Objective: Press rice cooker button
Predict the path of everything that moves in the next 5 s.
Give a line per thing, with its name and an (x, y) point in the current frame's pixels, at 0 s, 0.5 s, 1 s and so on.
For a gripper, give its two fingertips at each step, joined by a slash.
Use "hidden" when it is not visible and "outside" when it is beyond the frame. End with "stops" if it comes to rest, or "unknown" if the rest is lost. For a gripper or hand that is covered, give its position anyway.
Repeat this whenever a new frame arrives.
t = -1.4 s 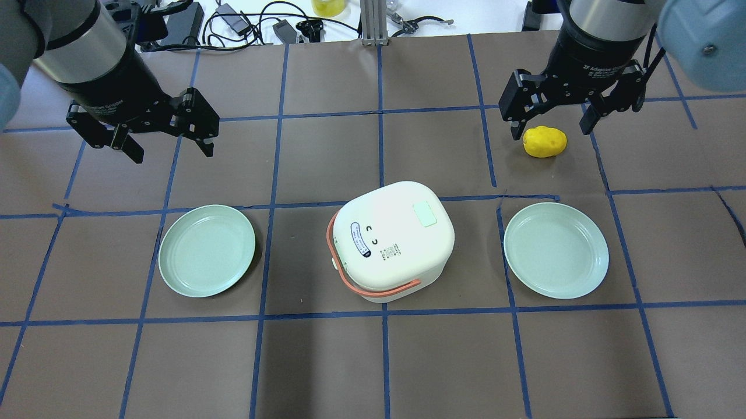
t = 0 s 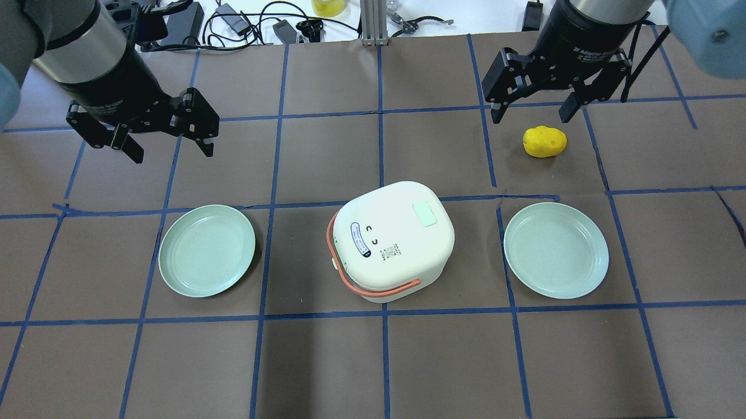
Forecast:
robot's right gripper: (499, 117)/(565, 116) (499, 121)/(564, 121) (487, 131)/(546, 134) (473, 153)/(496, 154) (459, 183)/(461, 183) (444, 198)/(444, 198) (435, 211)/(436, 211) (435, 218)/(435, 218) stops

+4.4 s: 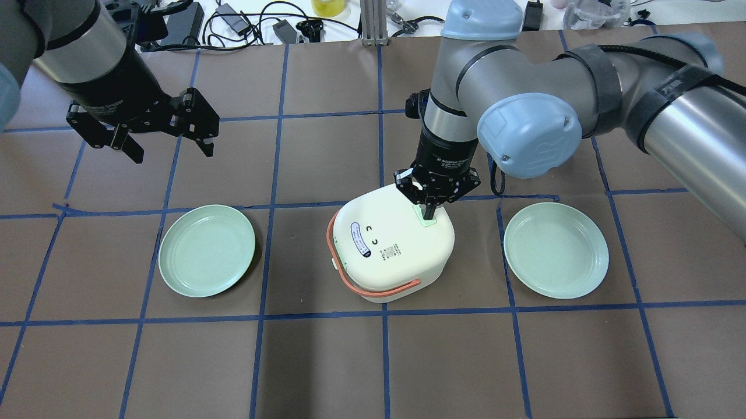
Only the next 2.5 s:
robot's right gripper: (432, 221)/(432, 221) (432, 222)/(432, 222) (430, 206)/(430, 206) (435, 140)/(451, 140) (467, 107)/(522, 105) (507, 105)/(571, 102)

